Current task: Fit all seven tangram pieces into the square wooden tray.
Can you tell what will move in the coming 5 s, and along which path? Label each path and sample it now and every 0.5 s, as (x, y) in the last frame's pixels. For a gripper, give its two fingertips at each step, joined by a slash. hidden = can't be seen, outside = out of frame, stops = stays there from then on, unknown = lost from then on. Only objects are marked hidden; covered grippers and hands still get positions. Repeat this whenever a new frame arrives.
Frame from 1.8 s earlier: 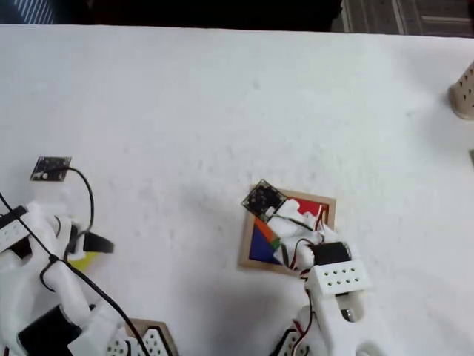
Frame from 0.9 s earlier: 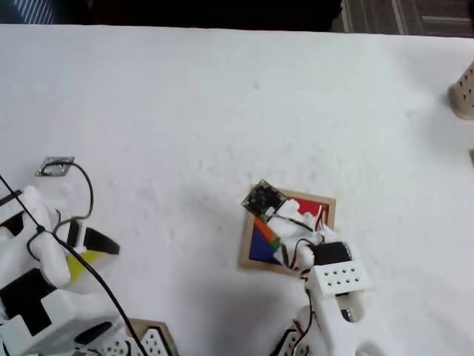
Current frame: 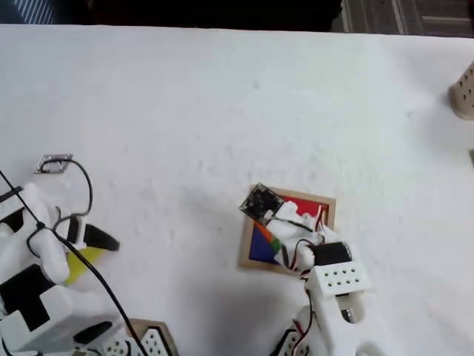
yellow triangle piece: (80, 256) (73, 256) (78, 231) (81, 209) (80, 207) (80, 207) (80, 207) (72, 222) (53, 237) stops
left gripper: (119, 246)/(63, 250) (109, 252)/(59, 248) (93, 244)/(63, 240) (77, 231)/(60, 230) (78, 215)/(44, 220) (107, 205)/(62, 207) (113, 201)/(66, 202) (90, 205)/(70, 202) (67, 210)/(53, 207) (65, 235)/(50, 233) (63, 250)/(46, 242)

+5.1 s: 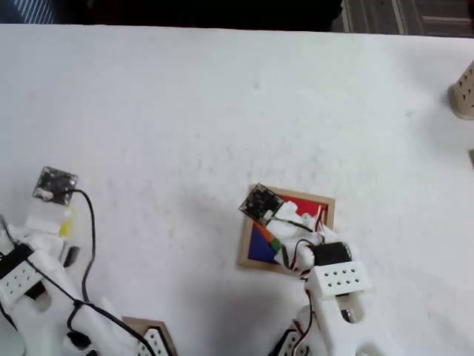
yellow triangle piece: (53, 234) (53, 234) (56, 228) (56, 227) (54, 220) (51, 211) hidden hidden (28, 190) stops
left gripper: (62, 252)/(45, 243) (65, 263)/(42, 238) (70, 257)/(40, 231) (71, 254)/(41, 229) (67, 244)/(42, 222) (61, 230)/(43, 212) (51, 217)/(39, 205) (45, 207)/(28, 192) (47, 208)/(21, 186) (49, 210)/(18, 186) (47, 206)/(14, 185)

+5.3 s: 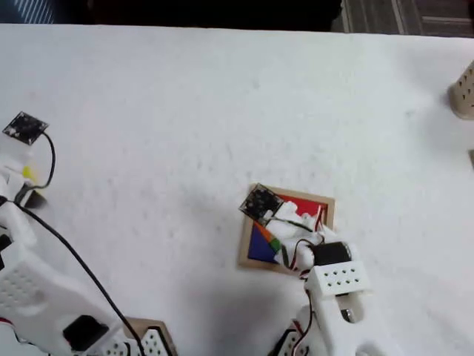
yellow triangle piece: (22, 188) hidden (7, 182) (5, 182) (13, 183) stops
left gripper: (45, 203)/(12, 184) (33, 195)/(6, 180) (25, 191)/(0, 178) (24, 192)/(0, 179) (44, 193)/(0, 184) (36, 168)/(0, 187) (54, 194)/(0, 193) (52, 168)/(0, 189) (45, 168)/(0, 189) (38, 169)/(0, 189) (38, 165)/(0, 187)

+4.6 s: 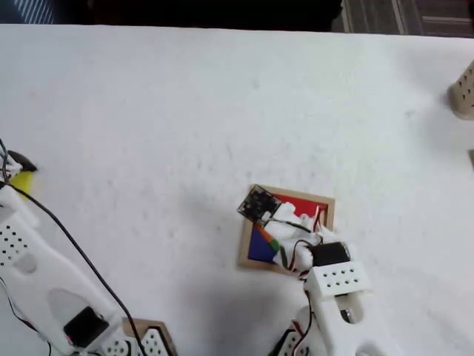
yellow triangle piece: (14, 184) (13, 183) (13, 182) (12, 181) (14, 182) (15, 183) (17, 184) (21, 187) (23, 188) stops
left gripper: (37, 169)/(0, 189) (38, 164)/(0, 187) (39, 159)/(0, 184) (40, 154)/(0, 182) (39, 157)/(0, 184) (39, 161)/(1, 187) (38, 165)/(1, 189) (54, 186)/(4, 192) (56, 187)/(6, 193) (52, 174)/(8, 191) (59, 170)/(11, 187)

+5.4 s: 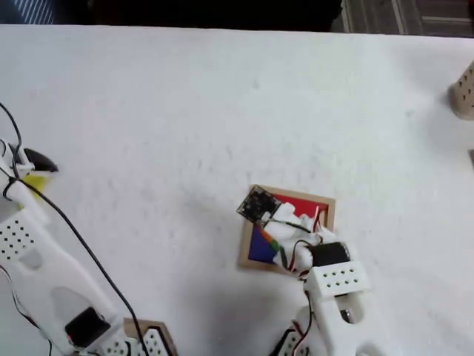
yellow triangle piece: (26, 188) (26, 188) (26, 188) (27, 189) (26, 205) (13, 253) (6, 266) (4, 271) stops
left gripper: (58, 170)/(11, 187) (54, 172)/(12, 188) (51, 175)/(13, 189) (47, 177)/(16, 188) (37, 182)/(21, 185) (21, 203)/(8, 205) (14, 227)/(2, 227) (5, 247)/(0, 244) (3, 265)/(0, 256) (7, 275)/(0, 262) (16, 284)/(0, 267)

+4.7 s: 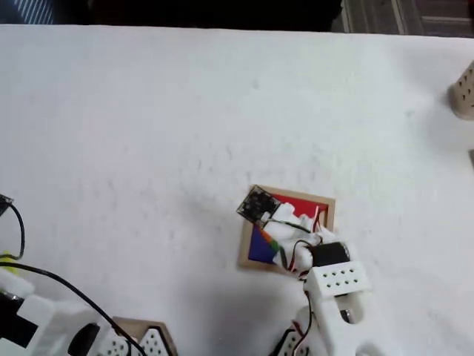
yellow triangle piece: (4, 271) (4, 272) (4, 272) (7, 274) (13, 278) (20, 282) (29, 286) (39, 287) (47, 285) (50, 277) (42, 274)
left gripper: (9, 277)/(0, 263) (21, 289)/(0, 269) (30, 290)/(0, 273) (39, 293)/(0, 276) (44, 296)/(0, 279) (49, 298)/(1, 282) (50, 299)/(8, 284) (67, 303)/(21, 287) (73, 304)/(29, 288) (61, 295)/(33, 284) (42, 287)/(26, 280)

